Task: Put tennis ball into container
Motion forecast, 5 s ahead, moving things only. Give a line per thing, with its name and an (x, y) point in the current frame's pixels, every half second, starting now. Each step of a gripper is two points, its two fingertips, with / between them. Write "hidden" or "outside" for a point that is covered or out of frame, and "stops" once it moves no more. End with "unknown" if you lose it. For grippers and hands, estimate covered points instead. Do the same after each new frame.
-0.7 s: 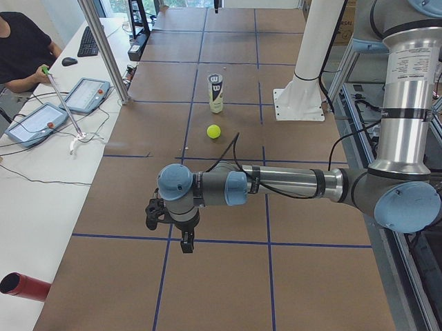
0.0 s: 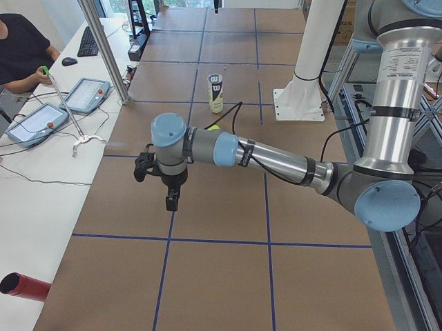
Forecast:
yellow tennis ball: (214, 132) (214, 132) (214, 132) (214, 132) (214, 132) (214, 132) (214, 132) (214, 132) (213, 125) (210, 102) (207, 79)
robot gripper: (171, 210)/(174, 201) (182, 183)/(185, 175) (193, 156)/(195, 149) (203, 133)/(205, 126) (205, 135)/(208, 128) (208, 137)/(211, 129) (210, 138)/(213, 130) (210, 137)/(213, 130) (210, 130)/(212, 123) (206, 106)/(209, 99) (203, 82)/(205, 76)

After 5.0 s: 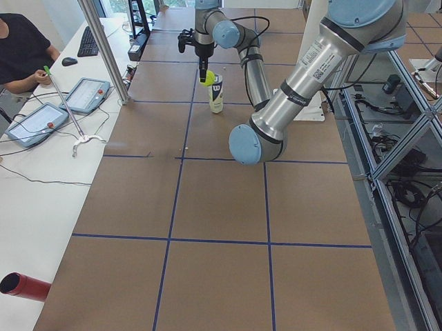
yellow tennis ball: (207, 79) (209, 76) (212, 73) (214, 72) (215, 78) (215, 83) stops
robot gripper: (203, 82)/(205, 76) (206, 80)/(208, 73) (208, 77)/(210, 71) (210, 76)/(211, 69) (206, 78)/(208, 72) (200, 89)/(202, 82) (184, 151)/(186, 142) (167, 212)/(171, 202) (169, 234)/(172, 223) (173, 249)/(176, 238) (176, 250)/(179, 239)

